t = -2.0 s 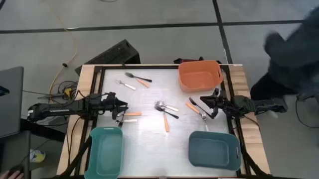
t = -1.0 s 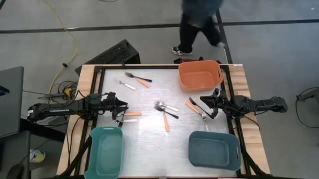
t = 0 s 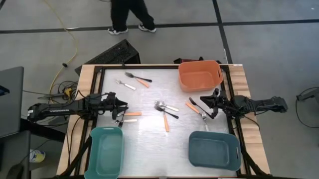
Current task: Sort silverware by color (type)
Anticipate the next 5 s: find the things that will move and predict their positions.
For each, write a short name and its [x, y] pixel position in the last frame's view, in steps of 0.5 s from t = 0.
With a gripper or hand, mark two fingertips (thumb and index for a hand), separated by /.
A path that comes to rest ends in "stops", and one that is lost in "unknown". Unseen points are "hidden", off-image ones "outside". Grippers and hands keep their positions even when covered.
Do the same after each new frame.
hand on the right: outside outside outside [110, 5]/[116, 14] [109, 7]/[113, 13] [104, 7]/[107, 10] [95, 1]/[98, 3] outside outside [100, 9]/[103, 13] [100, 9]/[102, 14]
robot's left gripper: [128, 104]/[129, 108] [128, 104]/[129, 108] [128, 103]/[129, 106] [128, 99]/[129, 100] [127, 88]/[128, 91] [132, 85]/[135, 89] [138, 84]/[140, 89] stops
robot's right gripper: [200, 99]/[200, 98] [200, 99]/[200, 98] [200, 99]/[200, 98] [200, 98]/[200, 97] [198, 95]/[199, 94] [192, 108]/[193, 107] [191, 114]/[196, 110] [193, 115]/[197, 111] [191, 114]/[195, 111] [194, 116]/[198, 112] [193, 115]/[194, 114]

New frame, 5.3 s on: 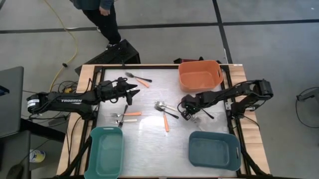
orange-handled fork: hidden [185, 91] [189, 74] [193, 76] [193, 85] stops
black fork: [201, 108] [201, 108] [201, 108] [201, 108] [201, 108] [201, 108] [201, 108] [201, 108] [201, 108] [200, 112] [202, 126]
robot's right gripper: [187, 111]/[188, 110] [181, 94]/[182, 93] [190, 71]/[191, 70] [196, 76]/[197, 74] [196, 79]/[197, 74] [195, 77]/[198, 73] [196, 98]/[199, 95] [197, 108]/[201, 105] [197, 110]/[200, 106] [197, 108]/[197, 108] [186, 106]/[186, 106]

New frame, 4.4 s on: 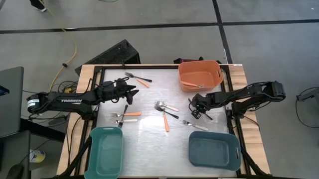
black fork: [200, 109] [202, 123] [204, 137] [207, 148] [211, 152] [209, 150] [207, 149] [206, 151] [207, 156] [207, 159] [207, 159]
dark teal bin: [214, 151] [214, 151] [214, 151] [215, 150] [215, 144] [214, 144] [214, 144] [215, 147] [216, 153] [216, 156] [216, 156]
robot's left gripper: [137, 86]/[139, 90] [135, 84]/[138, 88] [133, 81]/[136, 84] [133, 81]/[136, 84] [130, 86]/[133, 89] [127, 81]/[130, 84] [126, 79]/[129, 82] [125, 79]/[129, 82] [125, 79]/[129, 82] [125, 79]/[129, 82] [128, 77]/[131, 80]
robot's right gripper: [197, 108]/[197, 108] [189, 107]/[189, 107] [191, 128]/[191, 128] [208, 149]/[208, 148] [211, 150]/[211, 149] [212, 151]/[212, 149] [208, 152]/[208, 147] [209, 160]/[209, 156] [213, 171]/[213, 168] [215, 171]/[216, 168] [206, 150]/[206, 146]

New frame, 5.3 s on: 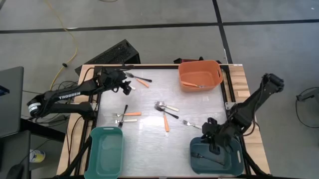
robot's left gripper: [128, 77]/[131, 81] [126, 82]/[128, 87] [127, 82]/[128, 86] [144, 82]/[146, 86] [142, 74]/[145, 77] [148, 71]/[151, 74] [153, 79]/[155, 82] [149, 80]/[148, 85] [150, 83]/[148, 87] [163, 94]/[161, 99] [173, 102]/[172, 107]
robot's right gripper: [201, 142]/[201, 138] [195, 128]/[196, 124] [195, 127]/[196, 123] [198, 107]/[199, 103] [200, 91]/[201, 89] [198, 86]/[199, 85] [198, 88]/[199, 87] [198, 89]/[199, 87] [197, 92]/[198, 90] [197, 93]/[197, 91] [197, 97]/[197, 95]

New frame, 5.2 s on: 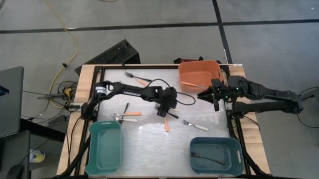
white-handled fork: [167, 107] [167, 108] hidden hidden hidden hidden hidden hidden [109, 151] stops
robot's left gripper: [173, 103]/[171, 107] [169, 105]/[168, 109] [171, 103]/[171, 104] [153, 107]/[152, 108] [114, 127]/[114, 128] [98, 136]/[98, 136] [107, 142]/[105, 143] [115, 137]/[110, 140] [125, 106]/[123, 112] [135, 79]/[135, 85] [132, 81]/[132, 86]
robot's right gripper: [197, 98]/[197, 96] [196, 95]/[196, 93] [189, 90]/[189, 88] [184, 91]/[185, 89] [182, 94]/[182, 92] [182, 94]/[182, 91] [183, 103]/[183, 100] [185, 110]/[185, 107] [185, 108]/[185, 106] stops

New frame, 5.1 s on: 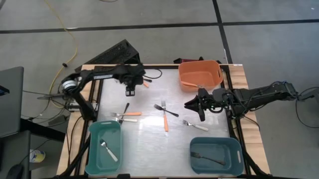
black fork: [166, 110] [166, 110] [166, 110] [166, 110] [165, 111] [165, 111] [166, 109] [168, 114] [171, 130] [191, 141] [209, 150]
robot's left gripper: [133, 82]/[133, 86] [157, 91]/[157, 96] [167, 104]/[165, 110] [173, 108]/[172, 113] [168, 111]/[167, 116] [166, 114]/[166, 115] [169, 111]/[169, 111] [171, 113]/[171, 113] [176, 130]/[176, 130] [196, 154]/[196, 154] [212, 151]/[212, 151]
robot's right gripper: [184, 107]/[185, 105] [185, 107]/[185, 105] [185, 108]/[185, 105] [185, 108]/[185, 105] [185, 108]/[185, 106] [185, 108]/[185, 106] [185, 108]/[185, 106] [188, 102]/[187, 100] [189, 106]/[188, 103] [199, 118]/[196, 116] [209, 120]/[206, 118]

